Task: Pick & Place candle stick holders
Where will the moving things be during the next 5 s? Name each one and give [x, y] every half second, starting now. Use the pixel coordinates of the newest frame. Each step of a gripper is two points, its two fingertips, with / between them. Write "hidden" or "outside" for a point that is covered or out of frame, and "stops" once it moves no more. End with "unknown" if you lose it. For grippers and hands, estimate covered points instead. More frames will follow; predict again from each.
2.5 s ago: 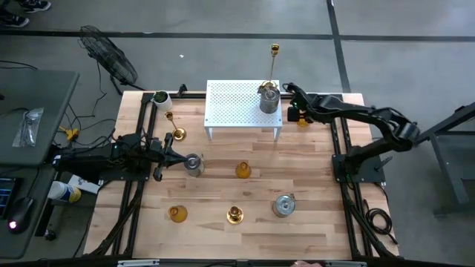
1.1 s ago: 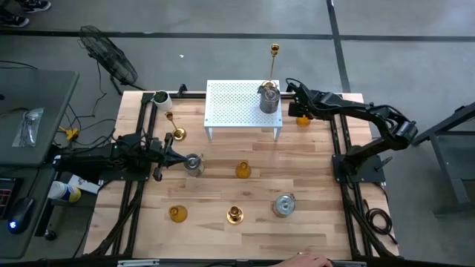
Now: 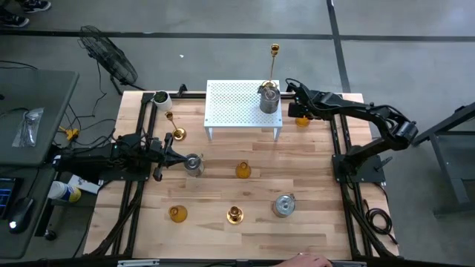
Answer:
amber glass candle holder: [304, 119] [303, 118] [303, 118] [302, 116] [302, 114] [294, 114] [273, 116] [257, 116] [252, 113] stops
robot's right gripper: [302, 113]/[309, 114] [301, 114]/[308, 115] [301, 115]/[308, 115] [302, 116]/[308, 116] [306, 109]/[313, 108] [298, 111]/[304, 108] [274, 114]/[280, 111] [255, 113]/[262, 111] [252, 112]/[258, 107] stops

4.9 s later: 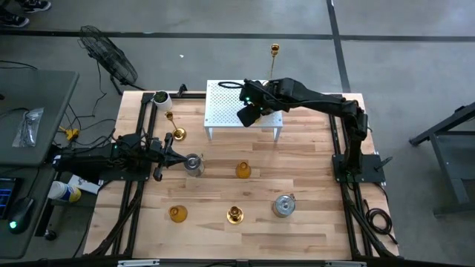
robot's right gripper: [252, 111]/[259, 107] [253, 111]/[260, 107] [252, 110]/[259, 107] [252, 110]/[259, 106] [251, 110]/[259, 106] [248, 110]/[260, 105] [249, 108]/[261, 103] [250, 110]/[262, 104] [264, 123]/[276, 115] [270, 139]/[282, 132] [275, 167]/[282, 154]

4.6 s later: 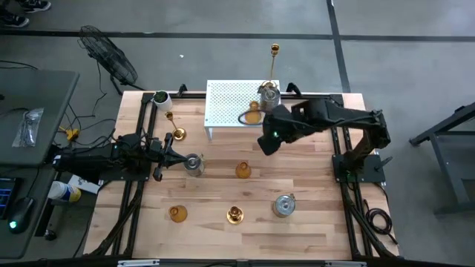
robot's right gripper: [270, 142]/[282, 135] [277, 174]/[283, 159] [272, 204]/[271, 188] [253, 214]/[253, 198] [250, 219]/[252, 204] [241, 223]/[242, 209] [233, 221]/[234, 206] [231, 220]/[233, 205] stops

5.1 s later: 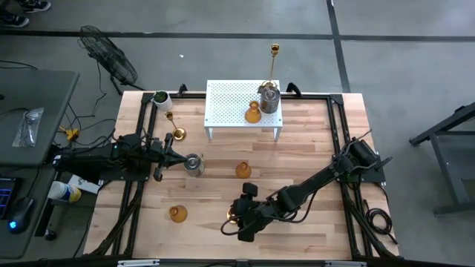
gold candlestick holder: [235, 215] [234, 216] [231, 217] [231, 211] [230, 206] [230, 201] [229, 188] [227, 177] [228, 173] stops
robot's left gripper: [187, 161]/[187, 161] [187, 161]/[187, 161] [187, 161]/[187, 161] [187, 161]/[187, 161] [185, 155]/[185, 155] [183, 154]/[183, 154] [197, 152]/[195, 156] [221, 160]/[218, 166] [229, 161]/[227, 167] [231, 157]/[229, 163] [231, 156]/[229, 162]
robot's right gripper: [230, 218]/[231, 208] [230, 217]/[230, 210] [226, 218]/[226, 210] [227, 206]/[228, 199] [227, 198]/[228, 190] [226, 196]/[227, 189] [226, 183]/[228, 176] [224, 170]/[226, 163] [223, 163]/[225, 157] stops

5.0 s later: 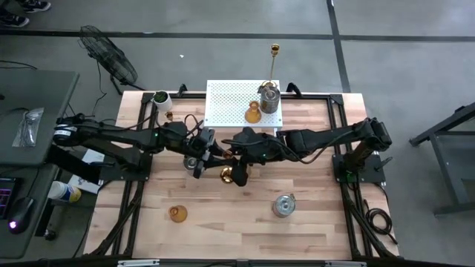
gold candlestick holder: [228, 169] [227, 167] [227, 167] [227, 166] [226, 165] [228, 162] [228, 134] [230, 114] [232, 94] [236, 81] [242, 80]
robot's left gripper: [231, 156]/[229, 162] [231, 155]/[230, 161] [231, 157]/[230, 159] [230, 158]/[230, 159] [231, 157]/[230, 159] [231, 153]/[231, 154] [231, 122]/[231, 124] [224, 86]/[225, 87] [228, 76]/[228, 77] [237, 73]/[237, 74] [243, 72]/[243, 73]
robot's right gripper: [221, 161]/[223, 154] [220, 159]/[222, 153] [220, 159]/[222, 153] [220, 161]/[222, 153] [220, 165]/[224, 151] [241, 158]/[245, 144] [266, 147]/[272, 133] [277, 136]/[286, 123] [278, 132]/[288, 121] stops

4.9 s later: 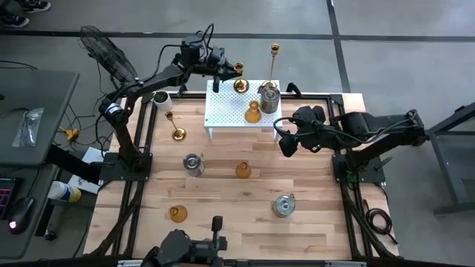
gold candlestick holder: [240, 81] [246, 74] [248, 77] [251, 78] stops
robot's left gripper: [242, 72]/[242, 73] [249, 66]/[249, 67] [251, 68]/[251, 69] [254, 68]/[254, 69] [255, 69]/[256, 70] stops

